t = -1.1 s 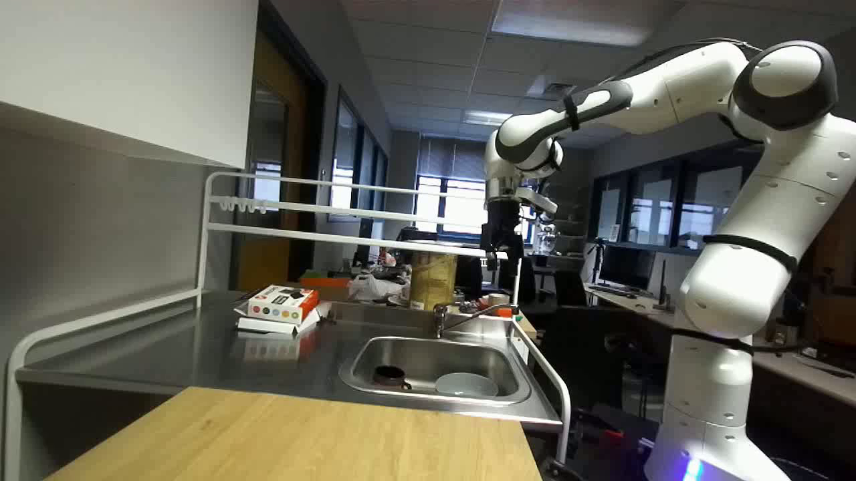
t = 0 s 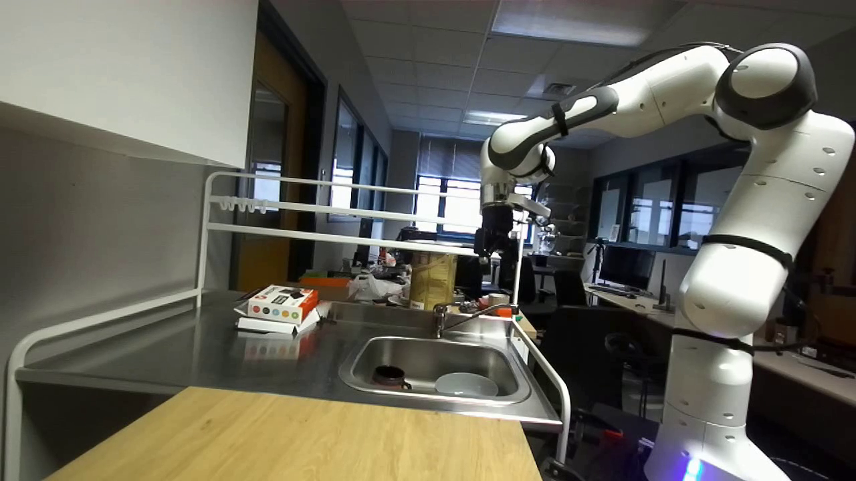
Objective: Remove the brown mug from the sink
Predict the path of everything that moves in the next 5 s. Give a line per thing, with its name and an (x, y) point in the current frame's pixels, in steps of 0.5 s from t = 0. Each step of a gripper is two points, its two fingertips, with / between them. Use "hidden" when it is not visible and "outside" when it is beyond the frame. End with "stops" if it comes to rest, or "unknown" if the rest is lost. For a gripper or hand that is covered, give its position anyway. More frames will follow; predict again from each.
brown mug: (389, 383) (389, 383) (389, 383) (389, 383) (389, 383) (389, 383) (389, 383) (390, 383) (391, 383) (387, 380) (391, 361)
gripper: (508, 278)/(487, 274) (467, 291)/(442, 288) (434, 311)/(408, 310) (421, 336)/(394, 337) (420, 356)/(392, 360) (417, 363)/(389, 367) (421, 374)/(395, 378) (413, 383)/(403, 385) (406, 381)/(403, 381) (403, 376)/(400, 376) (419, 368)/(416, 369)

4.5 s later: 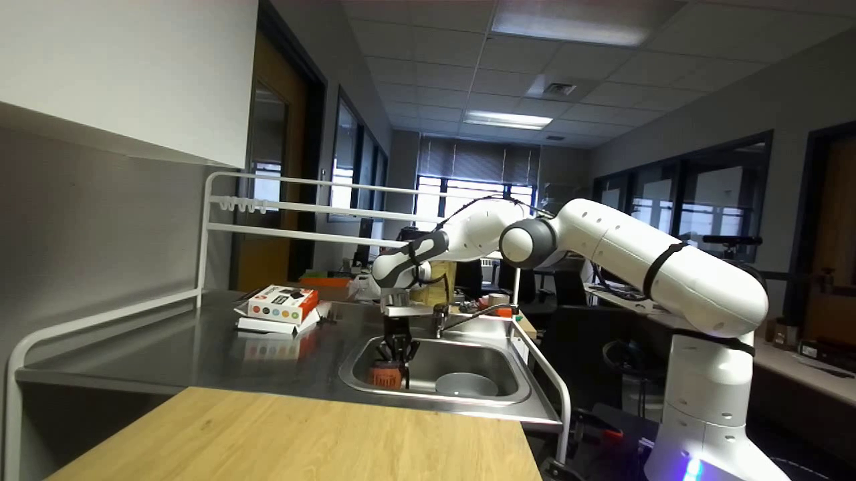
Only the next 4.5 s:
brown mug: (387, 379) (392, 359) (397, 339) (391, 306) (390, 296) (386, 298) (379, 305) (371, 318) (367, 326) (367, 326)
gripper: (403, 375)/(400, 375) (420, 367)/(417, 368) (416, 339)/(412, 339) (407, 301)/(404, 301) (407, 292)/(404, 292) (403, 295)/(400, 295) (397, 298)/(394, 299) (387, 316)/(384, 316) stops

